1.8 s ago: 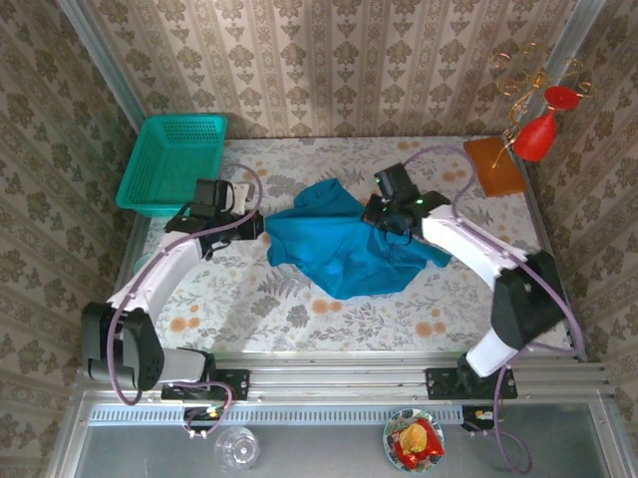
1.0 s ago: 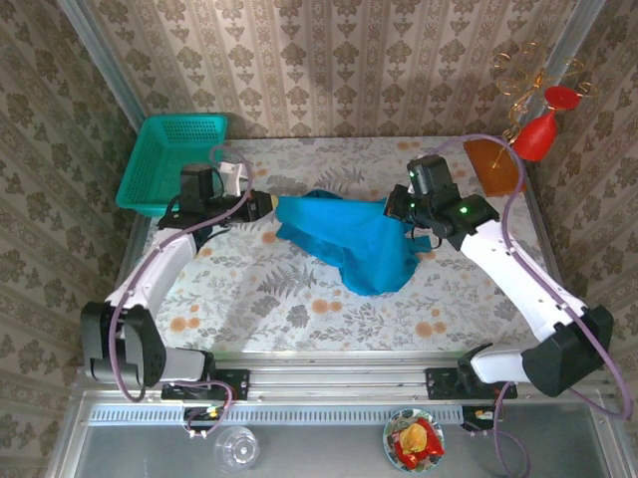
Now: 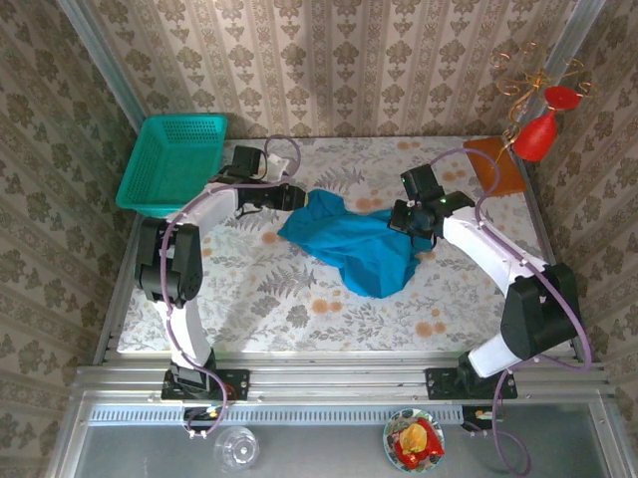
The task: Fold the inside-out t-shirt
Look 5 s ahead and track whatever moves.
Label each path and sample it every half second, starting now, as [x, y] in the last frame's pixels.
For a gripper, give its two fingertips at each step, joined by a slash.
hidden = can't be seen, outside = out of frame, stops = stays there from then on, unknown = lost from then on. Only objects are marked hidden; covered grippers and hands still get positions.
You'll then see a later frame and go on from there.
blue t-shirt: [357, 243] [357, 243] [357, 243] [356, 243] [355, 251] [357, 265] stops
robot's left gripper: [300, 200]/[307, 201] [302, 217]/[311, 218] [301, 254]/[303, 254] [295, 257]/[298, 256] [276, 237]/[281, 236] [302, 247]/[308, 246] [316, 276]/[325, 272] [314, 279]/[325, 271] [312, 276]/[324, 267] [318, 267]/[325, 261] [319, 269]/[327, 263]
robot's right gripper: [399, 224]/[400, 224] [397, 226]/[397, 226] [379, 236]/[392, 239] [325, 234]/[345, 235] [327, 251]/[328, 251] [342, 282]/[352, 281] [340, 266]/[352, 266] [342, 262]/[354, 262] [345, 264]/[357, 265] [348, 262]/[359, 263] [353, 260]/[364, 261]

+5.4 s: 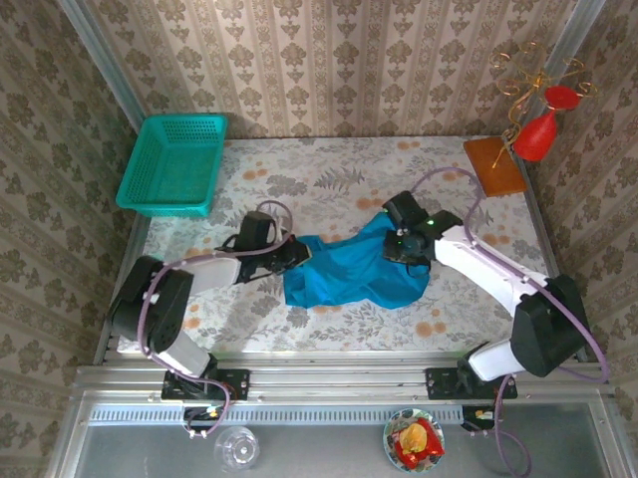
blue t-shirt: [360, 267] [342, 244] [329, 203] [316, 183] [293, 238] [293, 238] [292, 237] [298, 201] [321, 159] [339, 143] [331, 162]
robot's left gripper: [310, 255]/[311, 255] [275, 227]/[276, 227] [236, 122]/[236, 122] [196, 192]/[196, 191] [206, 229]/[207, 228] [206, 229]/[207, 228] [204, 224]/[205, 224] [180, 173]/[180, 173] [128, 56]/[129, 55] [185, 108]/[186, 108] [172, 106]/[173, 106]
robot's right gripper: [390, 253]/[402, 255] [402, 259]/[415, 261] [424, 147]/[425, 147] [405, 210]/[421, 213] [379, 258]/[394, 260] [341, 266]/[355, 265] [345, 270]/[346, 270] [414, 147]/[414, 147] [465, 103]/[466, 103] [520, 100]/[522, 101] [471, 125]/[472, 125]

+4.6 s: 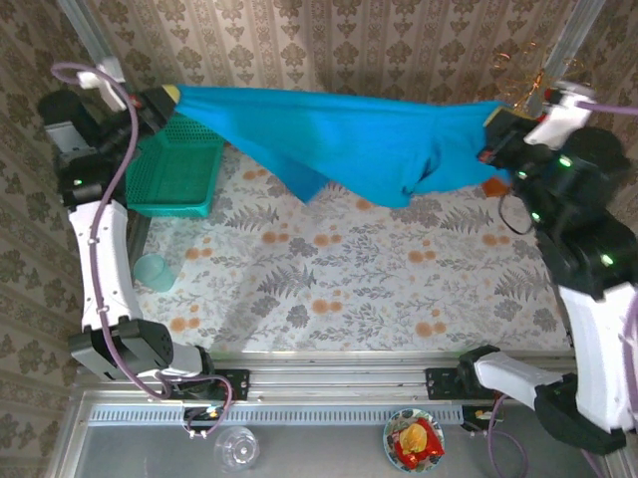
blue t-shirt: [343, 139] [328, 168] [313, 196] [299, 226] [299, 226] [299, 226] [298, 226] [298, 226] [301, 229] stops
robot's left gripper: [176, 91]/[176, 91] [173, 111]/[174, 111] [186, 94]/[187, 94] [240, 127]/[252, 123] [316, 190]/[326, 193] [345, 252]/[354, 259] [346, 251]/[347, 251] [325, 221]/[326, 221] [308, 211]/[309, 211] [263, 207]/[263, 207] [305, 227]/[319, 233]
robot's right gripper: [498, 108]/[499, 108] [481, 126]/[481, 126] [463, 117]/[464, 117] [420, 147]/[435, 152] [403, 209]/[414, 213] [398, 226]/[409, 231] [385, 230]/[395, 235] [348, 241]/[361, 248] [355, 244]/[356, 244] [399, 248]/[400, 249] [374, 250]/[389, 253]

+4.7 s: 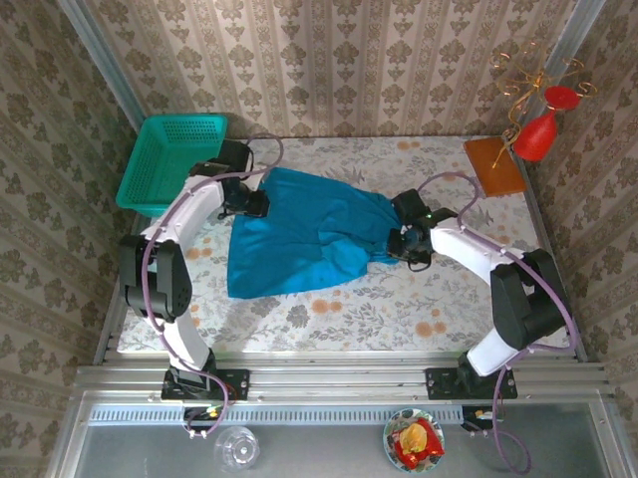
blue t-shirt: [304, 233] [304, 232] [303, 231] [303, 229] [302, 227] [302, 227] [302, 227] [304, 230] [309, 237] [313, 241] [317, 243]
robot's left gripper: [257, 210]/[264, 211] [341, 252]/[356, 262] [343, 260]/[347, 262] [307, 234]/[307, 235] [305, 244]/[305, 244] [298, 247]/[299, 248] [303, 219]/[304, 219] [305, 242]/[305, 242] [290, 229]/[291, 229] [288, 220]/[301, 224] [297, 267]/[315, 269]
robot's right gripper: [393, 254]/[402, 256] [371, 251]/[387, 255] [389, 255]/[400, 258] [392, 253]/[394, 254] [335, 248]/[352, 251] [358, 235]/[359, 235] [352, 244]/[362, 244] [341, 254]/[353, 238] [341, 260]/[341, 259] [332, 265]/[332, 265] [324, 246]/[325, 246]

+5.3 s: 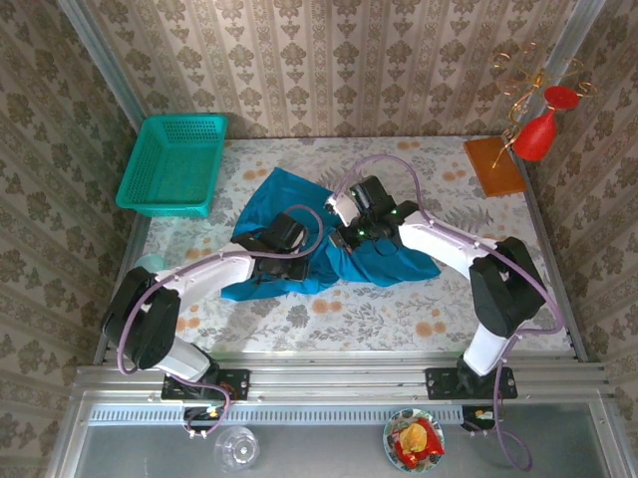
blue t-shirt: [318, 243] [319, 240] [319, 242] [319, 242] [322, 242] [335, 245] stops
robot's left gripper: [299, 270]/[303, 270] [287, 264]/[288, 264] [289, 275]/[290, 275] [289, 275]/[290, 275] [288, 273]/[289, 273] [285, 264]/[286, 264] [302, 268]/[302, 268] stops
robot's right gripper: [333, 238]/[334, 237] [341, 224]/[353, 217] [318, 260]/[331, 258] [306, 261]/[318, 260] [312, 255]/[313, 255] [350, 235]/[350, 235] [336, 253]/[345, 252] [317, 267]/[326, 266] [312, 266]/[321, 265] [306, 273]/[315, 271] [309, 271]/[313, 271]

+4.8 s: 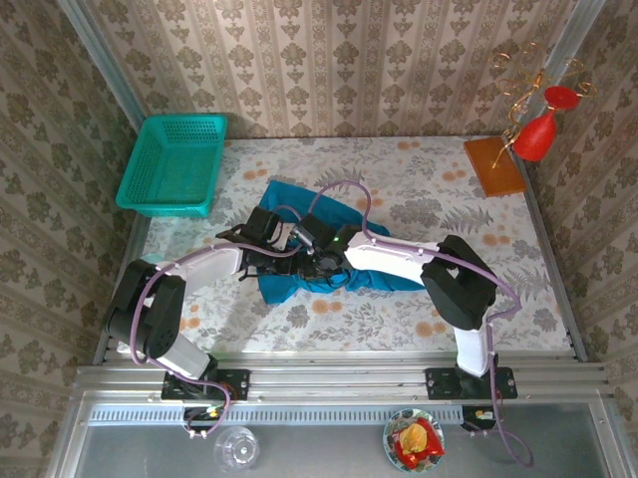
blue t-shirt: [333, 249] [333, 249] [333, 248] [332, 248] [330, 248] [330, 248] [336, 240] [326, 189] [305, 165] [337, 168] [321, 156]
robot's left gripper: [297, 267]/[297, 267] [298, 267]/[298, 267] [295, 264]/[295, 265] [289, 256]/[299, 256] [262, 296]/[277, 295] [264, 300]/[274, 299] [253, 247]/[253, 246] [155, 148]/[156, 147] [131, 43]/[132, 43] [192, 70]/[192, 70] [139, 54]/[139, 54]
robot's right gripper: [306, 272]/[313, 271] [312, 270]/[313, 270] [339, 252]/[339, 252] [411, 246]/[412, 247] [421, 252]/[421, 252] [420, 251]/[420, 251] [424, 218]/[425, 218] [489, 143]/[490, 144] [550, 86]/[551, 87] [516, 80]/[517, 81] [531, 85]/[532, 85]

